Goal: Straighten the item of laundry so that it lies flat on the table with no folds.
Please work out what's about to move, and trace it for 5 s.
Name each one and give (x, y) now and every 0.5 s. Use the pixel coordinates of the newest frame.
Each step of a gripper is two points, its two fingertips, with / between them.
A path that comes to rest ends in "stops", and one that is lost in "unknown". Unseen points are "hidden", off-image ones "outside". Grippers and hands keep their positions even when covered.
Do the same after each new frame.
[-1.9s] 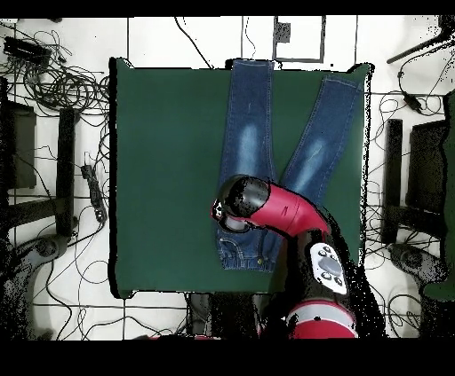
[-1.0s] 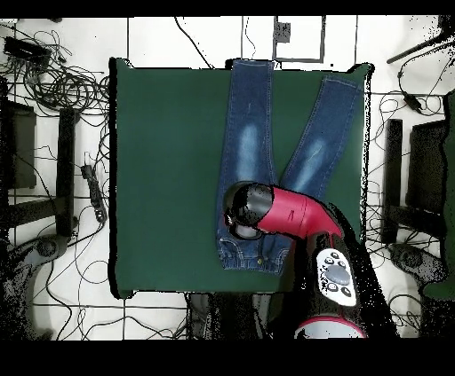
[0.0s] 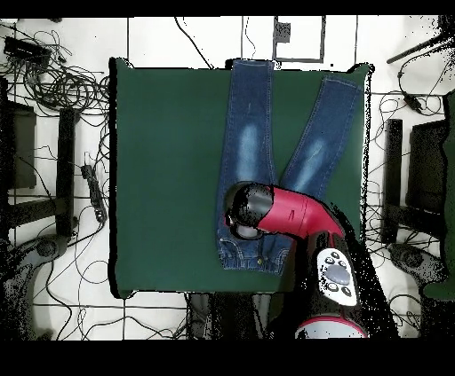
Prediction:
gripper: (247, 224)/(247, 224) (250, 223)/(250, 223) (264, 210)/(264, 210) (264, 209)/(264, 209) (254, 218)/(266, 221) (251, 218)/(265, 222) (243, 219)/(256, 224) (230, 227)/(243, 231) (211, 231)/(225, 234) (218, 224)/(232, 226) (227, 229)/(241, 231)

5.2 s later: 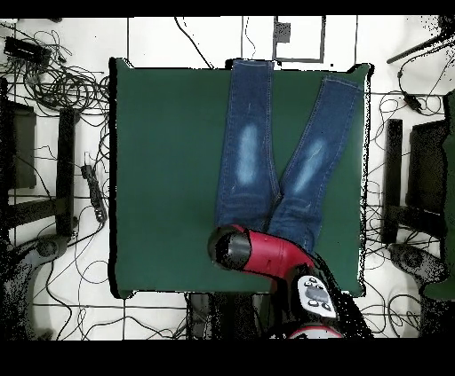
gripper: (230, 233)/(243, 235) (237, 245)/(250, 248) (237, 248)/(250, 250) (243, 248)/(248, 249) (245, 248)/(245, 248) (242, 248)/(242, 248) (234, 249)/(234, 249) (230, 250)/(230, 250) (227, 250)/(233, 252) (227, 251)/(239, 254) (227, 252)/(240, 255)

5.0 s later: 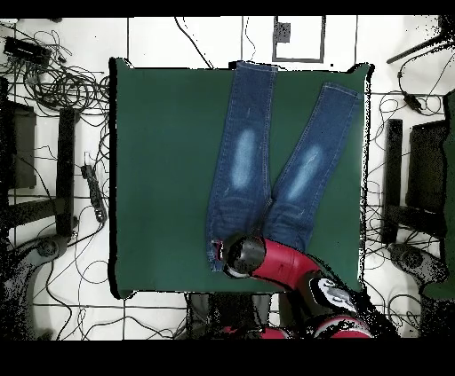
gripper: (227, 252)/(240, 255) (232, 242)/(246, 244) (240, 235)/(253, 239) (234, 232)/(247, 237) (220, 227)/(233, 231) (218, 228)/(232, 232) (216, 238)/(229, 241) (214, 240)/(227, 243) (207, 239)/(220, 243) (201, 240)/(214, 244) (202, 242)/(214, 246)

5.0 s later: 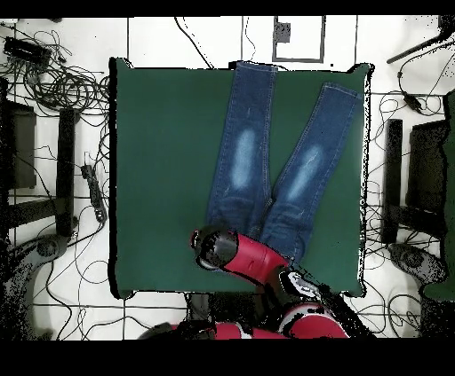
gripper: (202, 241)/(215, 245) (199, 248)/(211, 252) (208, 251)/(211, 251) (211, 251)/(211, 251) (211, 251)/(211, 251) (207, 250)/(207, 250) (202, 244)/(202, 244) (203, 239)/(203, 239) (196, 234)/(209, 239) (197, 239)/(210, 243) (202, 246)/(214, 251)

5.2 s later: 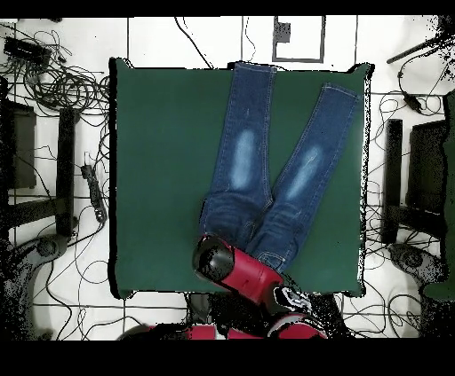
blue jeans: (267, 180) (267, 180) (267, 180) (267, 180) (267, 180) (267, 180) (266, 180) (263, 186) (258, 199) (255, 207) (254, 209)
gripper: (212, 243)/(224, 248) (215, 245)/(223, 247) (219, 246)/(220, 247) (219, 246)/(220, 247) (219, 246)/(220, 247) (219, 247)/(220, 248) (219, 248)/(219, 249) (213, 257)/(214, 257) (202, 276)/(203, 276) (196, 277)/(208, 282) (195, 280)/(207, 284)

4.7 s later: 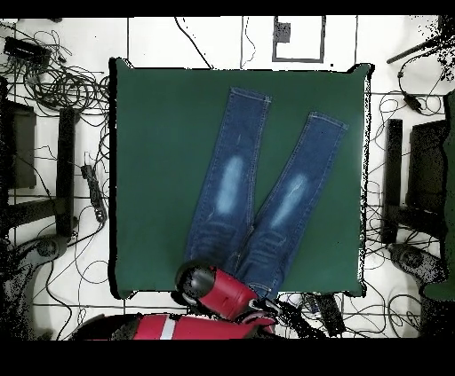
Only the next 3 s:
gripper: (196, 278)/(207, 283) (195, 280)/(207, 285) (195, 280)/(207, 284) (198, 279)/(210, 283) (201, 284)/(214, 289) (209, 280)/(222, 285) (222, 266)/(234, 270)

